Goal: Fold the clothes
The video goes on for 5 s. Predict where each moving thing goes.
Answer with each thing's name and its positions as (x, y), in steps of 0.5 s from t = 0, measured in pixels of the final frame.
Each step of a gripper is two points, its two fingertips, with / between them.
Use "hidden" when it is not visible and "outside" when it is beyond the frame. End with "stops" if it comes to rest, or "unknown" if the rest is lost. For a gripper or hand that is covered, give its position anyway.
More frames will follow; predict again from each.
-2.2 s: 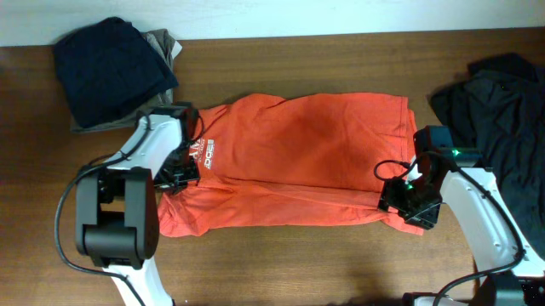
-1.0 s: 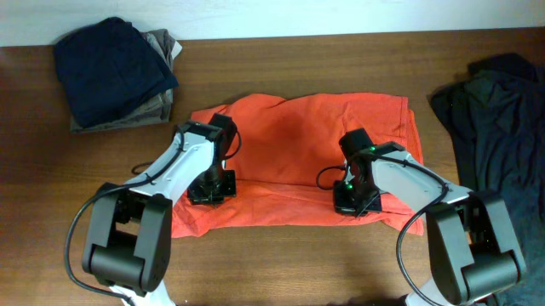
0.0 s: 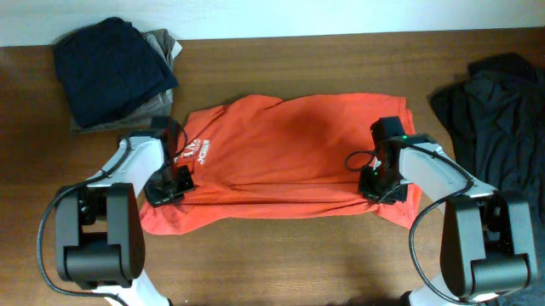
orange-red t-shirt: (288, 162) (275, 165) (267, 167) stops
robot's left gripper: (178, 203)/(178, 203) (156, 205)/(156, 205) (151, 207)/(151, 207) (151, 207)/(151, 207) (151, 207)/(151, 207) (151, 207)/(151, 207) (151, 207)/(151, 207) (150, 200)/(150, 200) (143, 177)/(143, 177) (215, 188)/(215, 188) (238, 192)/(238, 192)
robot's right gripper: (367, 197)/(375, 199) (373, 191)/(383, 194) (373, 201)/(392, 205) (368, 205)/(387, 211) (366, 208)/(383, 214) (369, 203)/(379, 206) (376, 199)/(376, 199) (396, 174)/(401, 176) (394, 183)/(398, 184) (363, 191)/(366, 192) (362, 206)/(365, 207)

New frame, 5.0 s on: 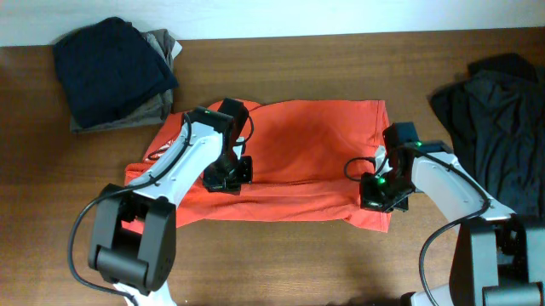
robot's left gripper: (238, 192)/(238, 192) (241, 199)/(241, 199) (242, 192)/(242, 192) (237, 185)/(237, 185) (222, 175)/(225, 175) (203, 154)/(210, 155) (195, 92)/(224, 92) (186, 107)/(210, 107) (185, 106)/(205, 106) (196, 114)/(199, 114) (184, 108)/(185, 108)
robot's right gripper: (362, 206)/(365, 207) (362, 204)/(367, 205) (363, 214)/(368, 215) (369, 217)/(374, 218) (387, 219)/(391, 221) (402, 223)/(404, 225) (403, 135)/(437, 151) (397, 137)/(431, 151) (385, 141)/(418, 153) (386, 142)/(417, 152) (387, 147)/(411, 155)

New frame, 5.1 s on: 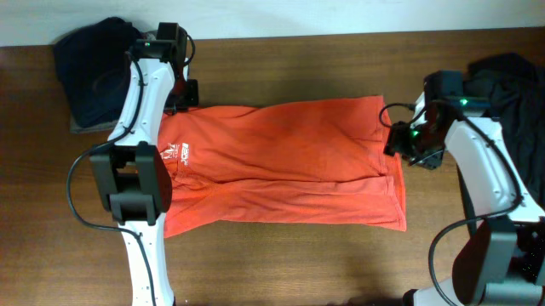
orange-red t-shirt: (274, 166) (274, 166) (274, 166) (274, 166) (274, 166) (274, 166) (274, 166) (273, 163) (270, 167) (267, 174) (265, 177)
robot's left gripper: (179, 110)/(181, 110) (156, 108)/(194, 105) (162, 93)/(193, 91) (174, 112)/(200, 110) (177, 116)/(199, 114) (180, 115)/(199, 114) (189, 110)/(191, 110) (182, 99)/(182, 99) (179, 106)/(179, 106) (181, 157)/(181, 157) (157, 140)/(180, 137)
robot's right gripper: (384, 152)/(408, 160) (376, 131)/(400, 139) (373, 98)/(397, 105) (370, 101)/(394, 104) (367, 97)/(389, 98) (368, 98)/(377, 99) (378, 102)/(378, 102) (387, 98)/(387, 99) (392, 117)/(392, 117) (393, 137)/(393, 137) (382, 140)/(415, 147)

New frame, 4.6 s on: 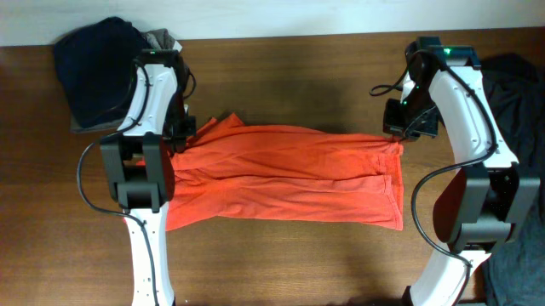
robot's left gripper: (176, 156)/(180, 155) (159, 129)/(188, 124) (199, 107)/(226, 107) (219, 118)/(240, 119) (225, 120)/(230, 121) (214, 109)/(214, 109) (214, 120)/(214, 120) (199, 160)/(202, 161) (192, 165)/(208, 166) (217, 151)/(236, 153) (215, 154)/(233, 157)
robot's right gripper: (395, 141)/(395, 141) (381, 139)/(416, 147) (380, 135)/(415, 142) (380, 135)/(415, 142) (380, 135)/(415, 142) (384, 139)/(412, 145) (386, 148)/(415, 154) (387, 150)/(415, 156) (386, 149)/(415, 155) stops

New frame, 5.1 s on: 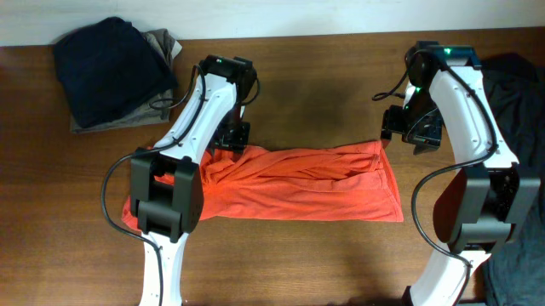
robot's left gripper: (214, 155)/(232, 158) (220, 162)/(220, 162) (199, 150)/(199, 150) (182, 188)/(182, 188) (173, 203)/(184, 201) (134, 174)/(177, 156) (87, 188)/(129, 161) stops
robot's right gripper: (385, 146)/(413, 152) (385, 146)/(413, 152) (382, 146)/(411, 152) (371, 149)/(399, 153) (364, 148)/(392, 153) (300, 143)/(324, 145) (225, 155)/(248, 149) (212, 160)/(230, 152) (203, 171)/(219, 161) (205, 166)/(221, 156) (206, 170)/(219, 162)

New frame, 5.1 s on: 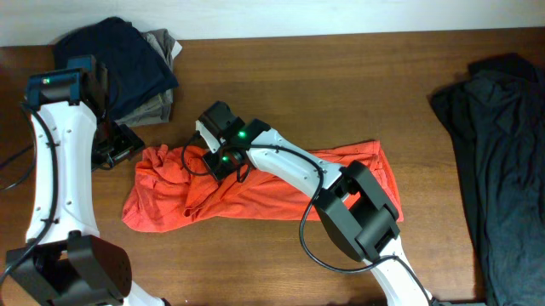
orange-red t-shirt: (263, 185) (263, 185) (262, 186) (262, 186) (262, 186) (262, 186) (262, 186) (258, 186) (250, 185) stops
robot's left gripper: (86, 188)/(129, 162) (86, 188)/(128, 161) (85, 187)/(128, 161) (85, 187)/(128, 161) (139, 159)/(158, 152) (184, 178)/(184, 178) (191, 188)/(191, 188) (175, 188)/(175, 188) (166, 188)/(166, 188) stops
robot's right gripper: (208, 170)/(218, 164) (211, 166)/(211, 166) (187, 177)/(187, 177) (147, 186)/(165, 175) (244, 150)/(262, 146) (355, 146)/(356, 146) (344, 143)/(367, 144) (362, 143)/(384, 146) (351, 154)/(370, 158) (347, 166)/(361, 169) (355, 168)/(355, 168)

